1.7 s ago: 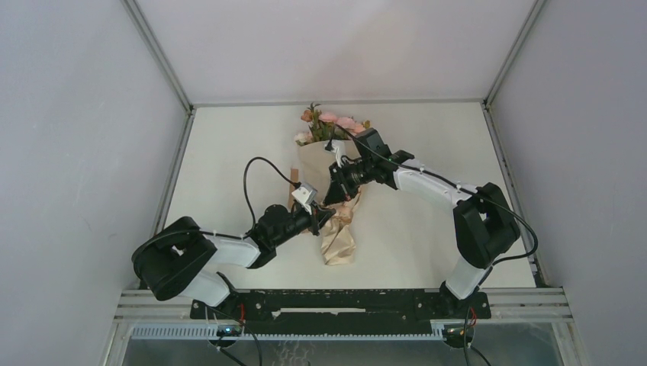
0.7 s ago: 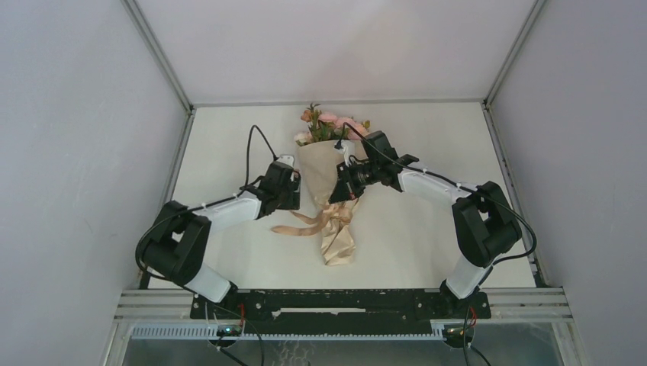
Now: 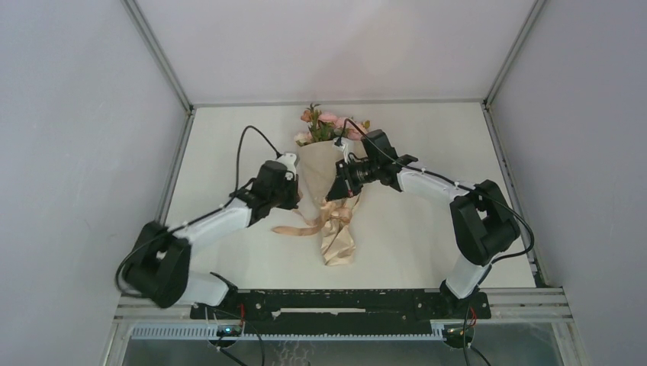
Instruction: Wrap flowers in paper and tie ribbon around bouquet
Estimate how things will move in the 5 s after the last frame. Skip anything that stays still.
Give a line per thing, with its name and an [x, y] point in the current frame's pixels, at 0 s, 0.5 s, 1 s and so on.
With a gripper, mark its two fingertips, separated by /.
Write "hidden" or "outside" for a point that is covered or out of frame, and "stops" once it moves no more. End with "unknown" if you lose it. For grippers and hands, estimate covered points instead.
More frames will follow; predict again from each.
peach satin ribbon: [323, 215] [334, 216] [341, 220] [342, 229] [342, 232] stops
robot's left gripper: [299, 198]/[299, 198] [349, 230]/[349, 230] [375, 252]/[375, 252] [371, 239]/[364, 267] [325, 205]/[331, 214] [316, 207]/[325, 215] [319, 209]/[324, 213] [326, 208]/[327, 209] stops
robot's right gripper: [327, 198]/[327, 198] [327, 195]/[327, 195] [327, 196]/[327, 196] [326, 202]/[326, 202] [324, 202]/[324, 202] [320, 199]/[320, 199] [316, 198]/[316, 198] [315, 199]/[315, 199] [331, 192]/[335, 191] [329, 223]/[333, 221] [328, 236]/[334, 232]

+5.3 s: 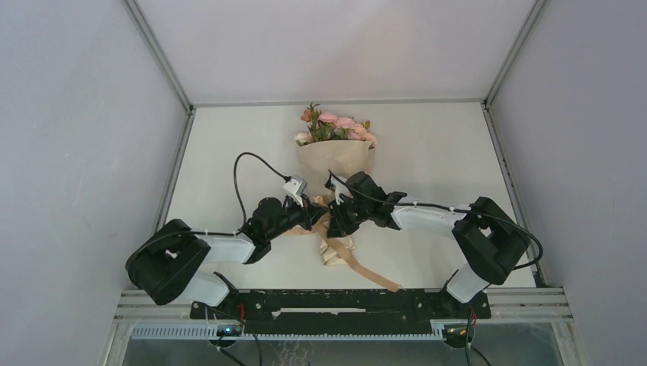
robot's left gripper: [327, 207]/[327, 207] [327, 206]/[327, 206] [327, 206]/[327, 206] [327, 206]/[327, 206] [327, 204]/[327, 204] [326, 204]/[326, 204] [310, 203]/[324, 204] [296, 200]/[313, 203] [315, 221]/[318, 227] [329, 224]/[329, 228] [327, 227]/[327, 230]
robot's right gripper: [327, 235]/[328, 235] [339, 215]/[339, 215] [335, 217]/[337, 216] [331, 190]/[332, 190] [336, 206]/[336, 206] [333, 214]/[333, 214] [333, 214]/[333, 214] [333, 216]/[334, 216] [333, 216]/[333, 216] stops

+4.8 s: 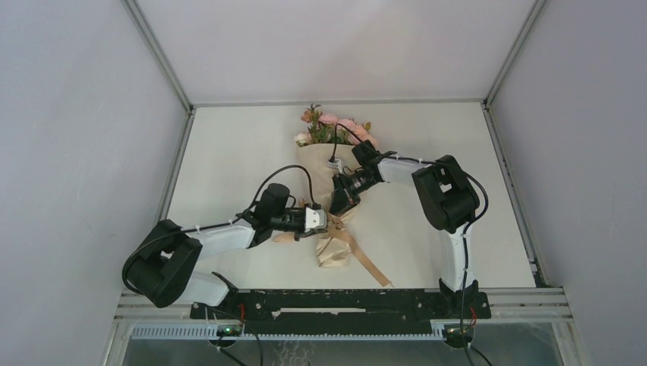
robot's left gripper: [328, 227]/[328, 231] [326, 222]/[326, 228] [324, 221]/[322, 234] [326, 220]/[326, 224] [323, 227]/[322, 234] [325, 225]/[325, 225] [326, 219]/[326, 219] [328, 213]/[328, 213] [327, 213]/[327, 220] [326, 215]/[324, 226] [328, 212]/[324, 226]

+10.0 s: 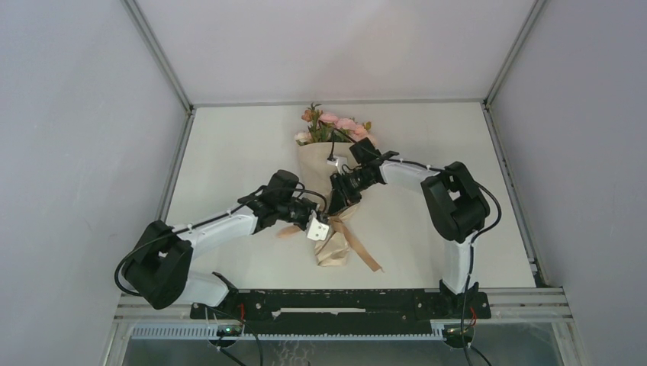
robot's left gripper: [329, 216]/[329, 216] [329, 217]/[329, 217] [325, 220]/[325, 220] [323, 222]/[323, 222] [314, 206]/[310, 227] [302, 215]/[303, 237] [308, 211]/[312, 232] [310, 221]/[310, 221] [297, 213]/[297, 213] [296, 202]/[296, 202] [291, 209]/[291, 209]
robot's right gripper: [329, 214]/[331, 214] [326, 218]/[328, 217] [330, 215]/[330, 215] [331, 210]/[331, 210] [334, 205]/[334, 205] [333, 205]/[333, 205] [335, 207]/[335, 207] [339, 206]/[339, 206] [351, 211]/[351, 211] [355, 238]/[355, 238] [367, 242]/[367, 242]

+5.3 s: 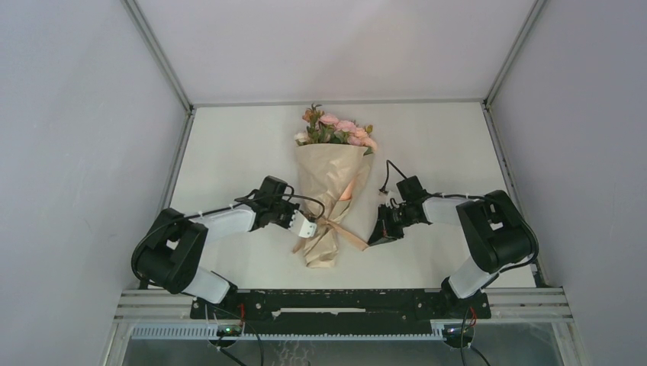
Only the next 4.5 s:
paper-wrapped flower bouquet: [332, 183] [331, 182] [330, 182] [330, 172] stops
peach satin ribbon: [328, 219] [325, 220] [323, 220] [321, 211] stops
robot's left gripper: [289, 209]/[289, 209] [286, 209]/[286, 209] [289, 210]/[289, 210] [301, 183]/[301, 183] [314, 173]/[315, 175] [288, 151]/[297, 178] [306, 206]/[304, 216] [312, 199]/[311, 208] stops
robot's right gripper: [370, 243]/[370, 243] [371, 245]/[371, 245] [341, 231]/[349, 227] [339, 239]/[339, 239] [337, 243]/[337, 243] [345, 226]/[349, 224] [339, 212]/[342, 210] stops

